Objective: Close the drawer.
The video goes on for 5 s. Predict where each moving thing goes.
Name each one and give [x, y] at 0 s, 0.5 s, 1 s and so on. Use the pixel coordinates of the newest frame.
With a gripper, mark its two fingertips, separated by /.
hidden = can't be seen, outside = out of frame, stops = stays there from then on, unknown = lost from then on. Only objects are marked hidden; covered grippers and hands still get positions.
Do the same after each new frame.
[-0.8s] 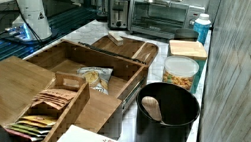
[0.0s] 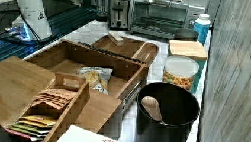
wooden drawer with black handle: [87, 75] [87, 75] [87, 75] [87, 75] [87, 75] [84, 76] [82, 78] [69, 90] [57, 101] [52, 105] [52, 105]
bag of potato chips: [93, 80] [93, 80] [93, 80] [93, 80] [93, 80] [91, 81] [89, 82] hidden hidden hidden hidden
black robot gripper: outside outside [137, 24]/[139, 24] [131, 41]/[133, 41] [124, 58]/[127, 58] [117, 58]/[119, 59] [109, 59]/[112, 60] [99, 70]/[102, 71] [90, 82]/[92, 83] [86, 86]/[89, 87] [86, 86]/[89, 87]

